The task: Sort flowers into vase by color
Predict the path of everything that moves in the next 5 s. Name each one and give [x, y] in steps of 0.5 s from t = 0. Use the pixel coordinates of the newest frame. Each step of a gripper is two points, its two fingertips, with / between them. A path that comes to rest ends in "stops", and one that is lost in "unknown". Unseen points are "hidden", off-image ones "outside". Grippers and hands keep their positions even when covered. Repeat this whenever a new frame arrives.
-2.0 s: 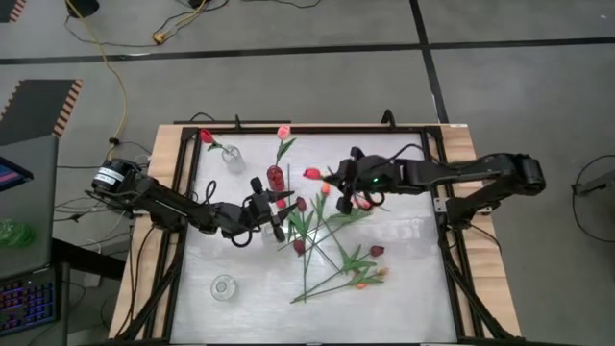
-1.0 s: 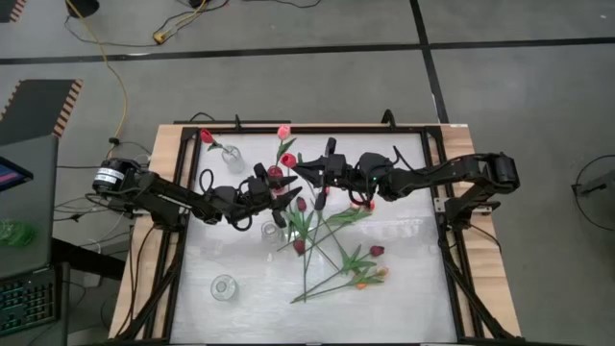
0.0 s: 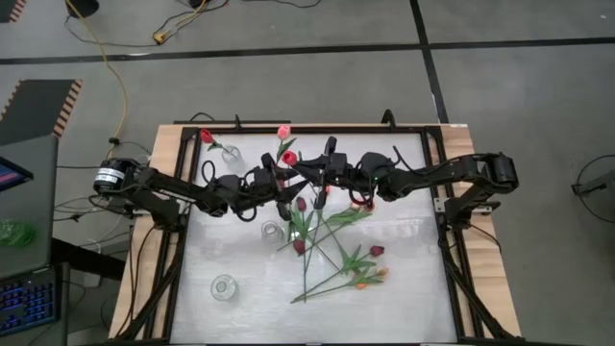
red tulip with long stem: [297, 177] [297, 177] [291, 176] [285, 176] [251, 153] [216, 129] [189, 108] [202, 96] [208, 97] [214, 100] [218, 101]
robot's left gripper: [306, 170]/[309, 180] [306, 172]/[306, 172] [306, 172]/[306, 172] [290, 171]/[290, 172] [258, 154]/[258, 154] [225, 133]/[225, 133] [196, 103]/[197, 103] [207, 90]/[207, 90] [209, 91]/[210, 91] [218, 95]/[218, 95] [220, 96]/[220, 97]
robot's right gripper: [291, 166]/[292, 164] [291, 166]/[292, 164] [292, 168]/[294, 162] [305, 170]/[307, 158] [308, 173]/[311, 161] stops

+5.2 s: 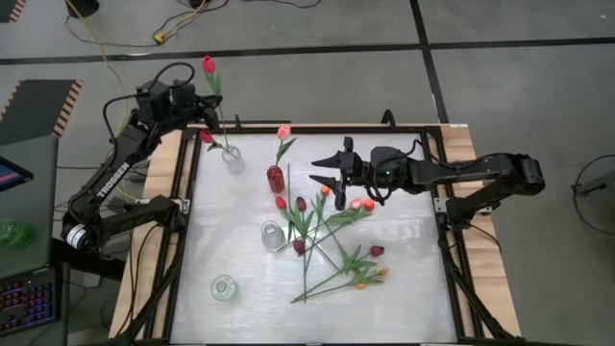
red tulip with long stem: [218, 102] [218, 107] [223, 117] [229, 129] stops
robot's left gripper: [220, 97]/[221, 97] [219, 99]/[220, 99] [214, 100]/[219, 104] [197, 98]/[203, 103] [201, 118]/[204, 125] [230, 130]/[230, 138] [262, 155]/[262, 164] [279, 173]/[279, 182] [298, 203]/[298, 212] [310, 211]/[310, 220] [310, 211]/[310, 219]
robot's right gripper: [309, 177]/[311, 165] [309, 177]/[311, 165] [309, 177]/[311, 165] [309, 177]/[311, 165] [309, 177]/[311, 165] [309, 177]/[311, 165] [317, 185]/[319, 173] [321, 189]/[323, 177] [332, 210]/[335, 199] [336, 226]/[337, 215] [338, 221]/[337, 210]

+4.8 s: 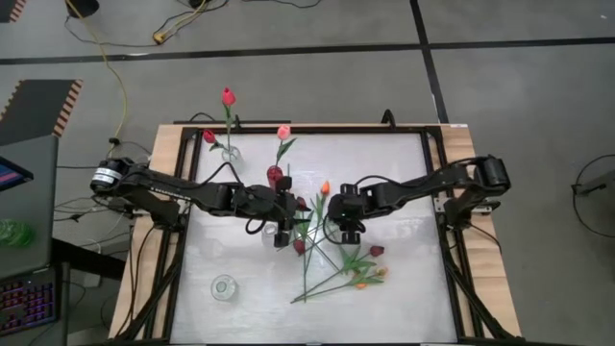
pink tulip: [325, 223] [325, 223] [325, 223] [325, 223] [325, 222] [324, 220] [323, 209] [321, 198] [314, 198] stops
red tulip: [305, 232] [305, 232] [305, 232] [305, 232] [306, 232] [305, 232] [295, 236] [285, 239] stops
robot's left gripper: [310, 211]/[310, 219] [310, 211]/[310, 219] [310, 211]/[310, 219] [310, 211]/[310, 219] [310, 211]/[310, 219] [310, 211]/[311, 219] [314, 208]/[315, 215] [313, 200]/[315, 208] [312, 193]/[315, 200] stops
robot's right gripper: [337, 224]/[337, 213] [339, 217]/[338, 208] [340, 217]/[339, 210] [342, 215]/[342, 214] [354, 213]/[353, 212] [356, 205]/[355, 204] [346, 185]/[345, 184] [333, 182]/[332, 181] [321, 184]/[320, 183] stops

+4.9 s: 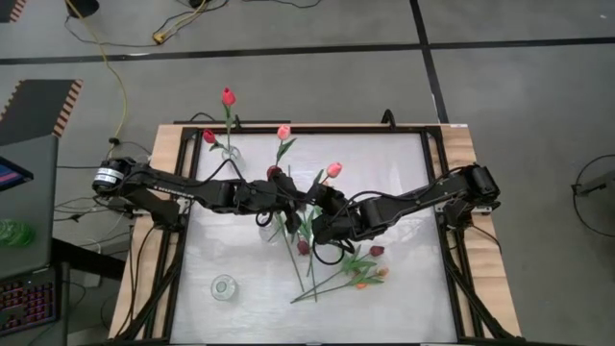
pink tulip: [310, 198] [310, 198] [311, 199] [311, 198] [311, 188] [311, 179] [298, 164] [284, 164] [275, 157] [266, 147] [269, 144]
robot's left gripper: [311, 197]/[311, 198] [311, 197]/[311, 198] [311, 198]/[311, 198] [312, 196]/[312, 196] [312, 187]/[312, 187] [316, 178]/[316, 178] [306, 159]/[306, 159] [287, 158]/[287, 158] [268, 154]/[268, 154] [267, 141]/[267, 141] [271, 141]/[271, 141]
robot's right gripper: [317, 184]/[316, 184] [317, 184]/[316, 184] [317, 185]/[314, 183] [317, 186]/[313, 183] [324, 179]/[322, 174] [352, 170]/[355, 163] [378, 168]/[382, 162] [368, 170]/[373, 164] [356, 171]/[360, 166] [335, 174]/[339, 168] [332, 178]/[335, 172]

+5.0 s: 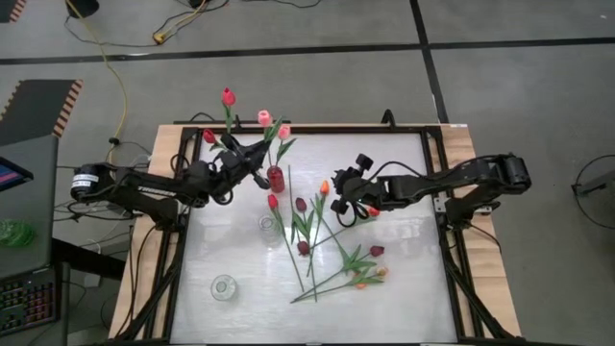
pink tulip: [269, 144] [272, 149] [274, 165] stops
robot's left gripper: [271, 141]/[271, 141] [272, 142]/[273, 143] [269, 144]/[275, 152] [259, 156]/[265, 165] [263, 173]/[267, 182] [263, 174]/[267, 183] stops
robot's right gripper: [332, 178]/[335, 172] [332, 178]/[335, 172] [332, 178]/[335, 172] [332, 178]/[335, 172] [325, 199]/[328, 193] [332, 218]/[334, 213] [338, 235]/[340, 230] [340, 248]/[342, 242] stops

